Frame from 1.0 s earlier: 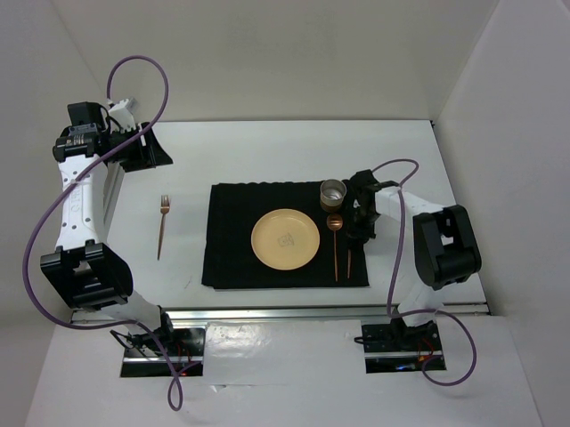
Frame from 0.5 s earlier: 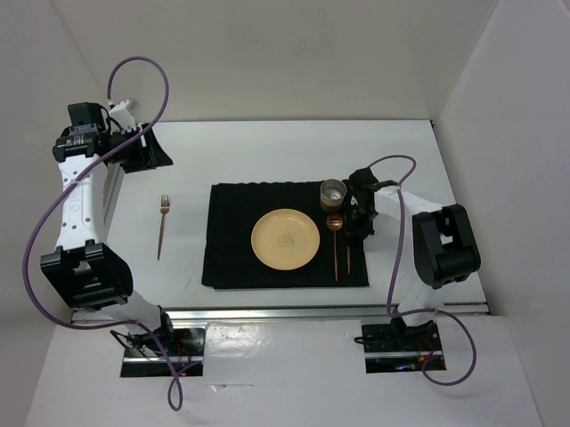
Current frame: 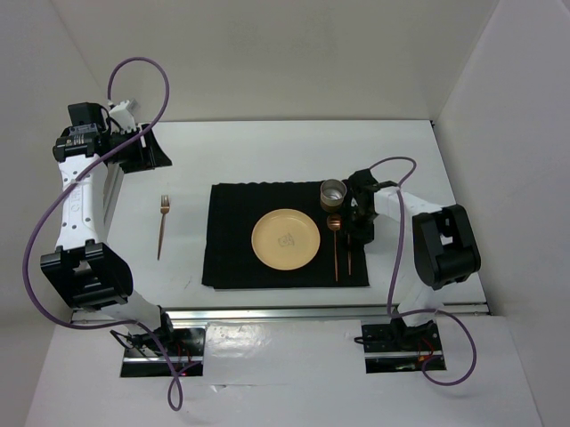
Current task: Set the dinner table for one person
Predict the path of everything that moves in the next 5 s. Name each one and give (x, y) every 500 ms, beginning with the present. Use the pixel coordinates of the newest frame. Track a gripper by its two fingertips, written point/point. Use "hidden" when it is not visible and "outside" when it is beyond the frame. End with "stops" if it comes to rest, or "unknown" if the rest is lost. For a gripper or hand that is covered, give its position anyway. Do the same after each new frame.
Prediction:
copper fork: (162, 227) (162, 227) (162, 227) (164, 229) (203, 229) (225, 232) (235, 238) stops
robot's left gripper: (154, 166)/(171, 162) (153, 203)/(174, 205) (156, 226)/(170, 228) (166, 229)/(166, 229) (201, 201)/(201, 201) (233, 239)/(233, 239) (236, 239)/(236, 239) (233, 239)/(243, 238) (221, 210)/(233, 210) (125, 161)/(154, 163) (113, 198)/(141, 197)
robot's right gripper: (341, 243)/(356, 246) (349, 224)/(375, 231) (352, 206)/(379, 214) (354, 199)/(381, 207) (353, 197)/(380, 206) (353, 196)/(379, 206) (354, 195)/(381, 206) (355, 197)/(381, 207) (357, 193)/(387, 205) (361, 186)/(392, 196) (369, 184)/(402, 194)

